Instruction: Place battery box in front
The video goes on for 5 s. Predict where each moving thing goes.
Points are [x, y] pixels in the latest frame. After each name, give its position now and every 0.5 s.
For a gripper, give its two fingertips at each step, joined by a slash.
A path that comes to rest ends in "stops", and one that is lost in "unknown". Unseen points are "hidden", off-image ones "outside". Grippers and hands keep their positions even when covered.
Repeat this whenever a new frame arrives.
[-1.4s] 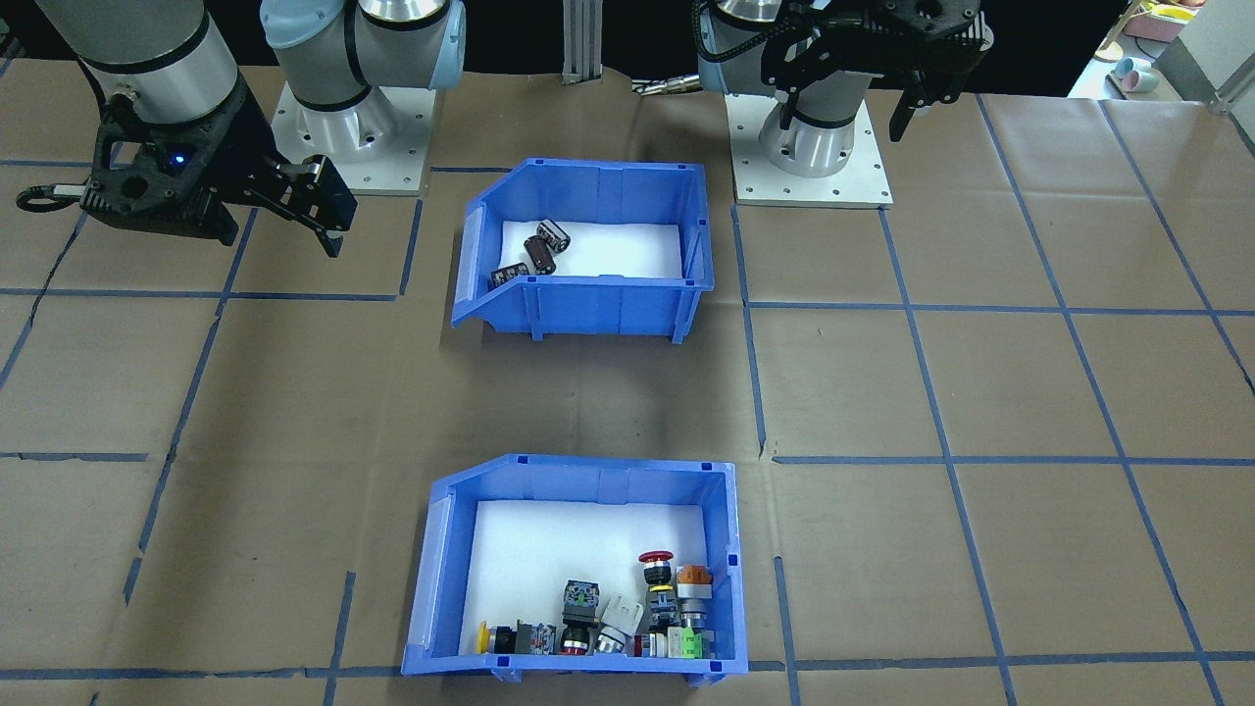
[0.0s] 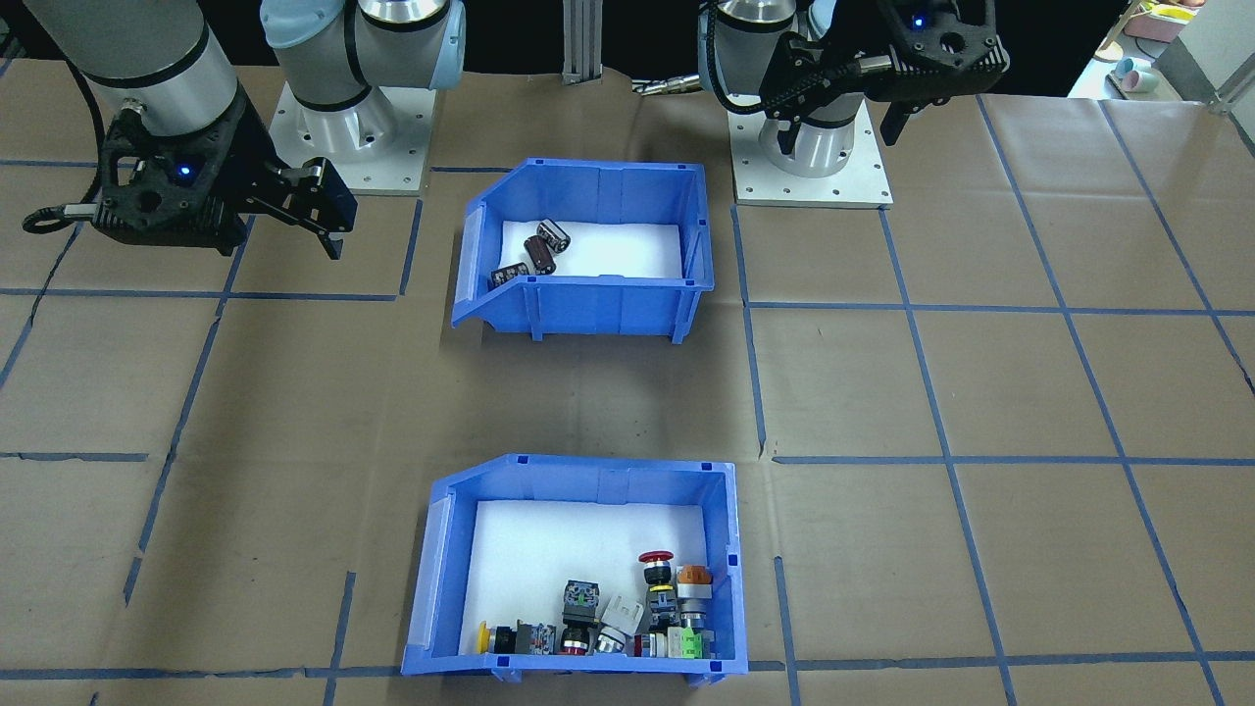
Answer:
blue bin with colorful push buttons: [578, 569] [578, 569] [578, 569] [578, 569] [578, 569] [578, 569] [578, 569] [573, 569] [563, 569] [518, 570] [352, 576]
robot's left gripper: [884, 137]/[789, 146] [861, 119]/[785, 153] [806, 72]/[770, 125] [732, 71]/[725, 126] [679, 74]/[678, 130] [640, 100]/[641, 154] [631, 129]/[633, 177] [629, 144]/[633, 190] [617, 166]/[620, 203] [615, 191]/[615, 193] [612, 191]/[612, 191]
robot's right gripper: [333, 251]/[234, 248] [342, 289]/[242, 315] [382, 350]/[296, 408] [522, 414]/[470, 496] [612, 408]/[595, 494] [634, 404]/[635, 485] [618, 434]/[618, 506] [619, 469]/[619, 488] [616, 476]/[616, 483] [582, 477]/[581, 484] [432, 482]/[429, 490]

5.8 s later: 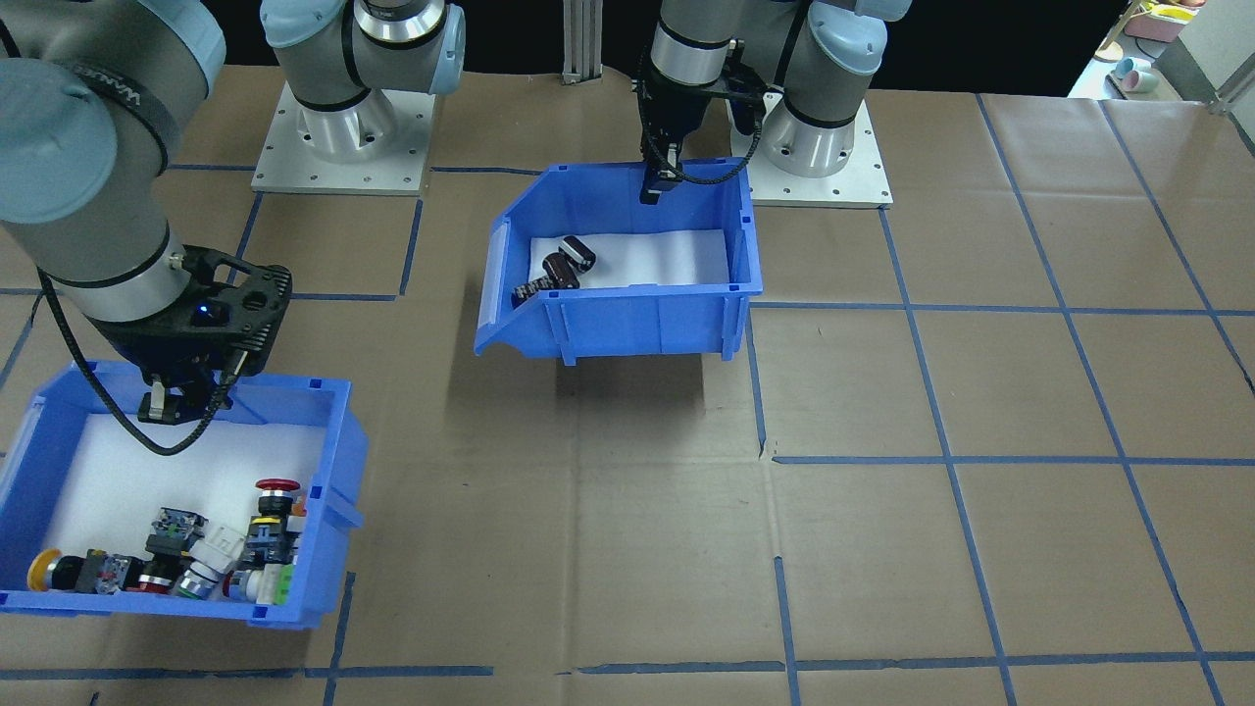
blue bin with dark batteries: [622, 263] [623, 353] [625, 443] [601, 518] [547, 573] stops
blue bin with colorful push buttons: [176, 496] [176, 462] [175, 427] [179, 404] [190, 395] [235, 367] [280, 340] [333, 313] [417, 288] [474, 281] [505, 282]
robot's left gripper: [650, 201]/[650, 201] [710, 259]/[710, 259] [700, 357]/[700, 357] [622, 436]/[622, 436] [580, 478]/[581, 488] [577, 462]/[583, 516] [585, 450]/[595, 516] [602, 409]/[613, 478] [711, 329]/[688, 399] [834, 255]/[772, 301] [879, 209]/[790, 212]
robot's right gripper: [228, 397]/[225, 404] [201, 344]/[198, 351] [206, 326]/[204, 333] [212, 321]/[211, 328] [225, 311]/[223, 318] [260, 281]/[259, 287] [287, 258]/[286, 264] [371, 239]/[369, 245] [457, 216]/[456, 222] [507, 203]/[506, 209] [535, 213]/[535, 223]

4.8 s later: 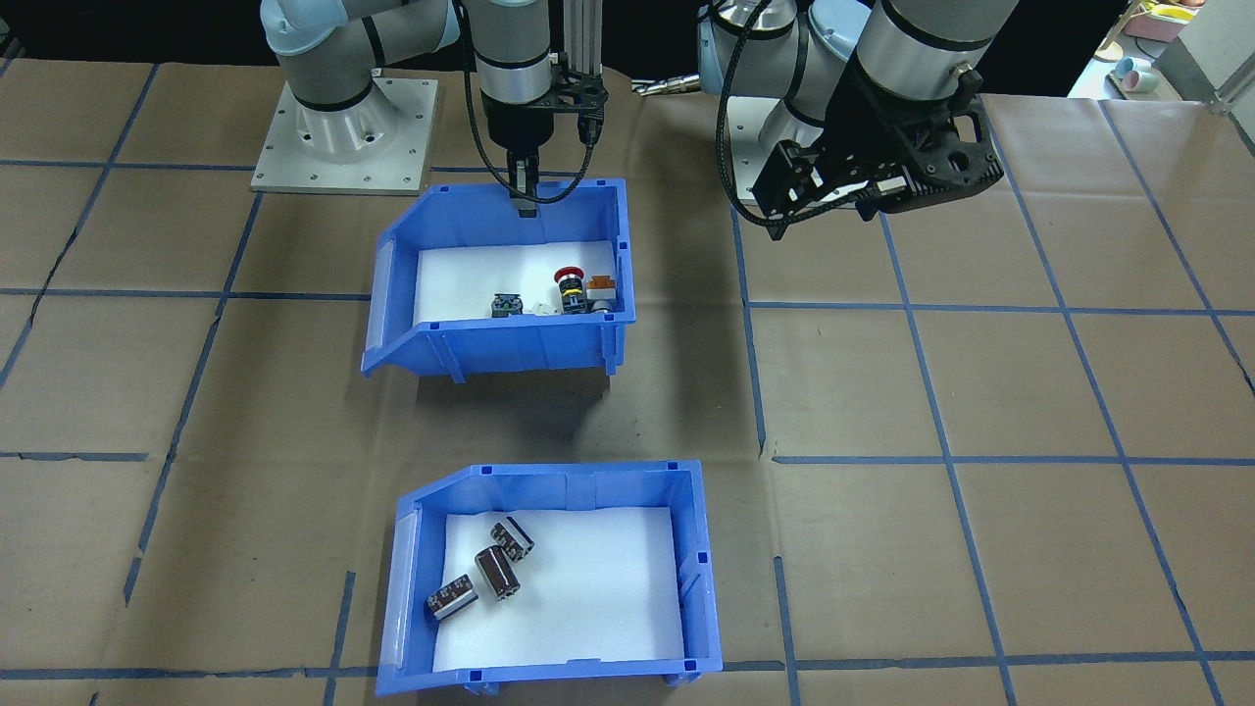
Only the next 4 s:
robot's left gripper: [862, 215]/[778, 232] [899, 190]/[807, 177] [919, 172]/[824, 159] [926, 178]/[832, 168] stops
robot's right gripper: [529, 209]/[529, 217] [538, 213]/[537, 230] [541, 190]/[533, 239] [539, 179]/[530, 231] [489, 177]/[460, 235] [364, 224]/[290, 276] [330, 257]/[229, 271] [325, 295]/[222, 293] [327, 292]/[226, 288]

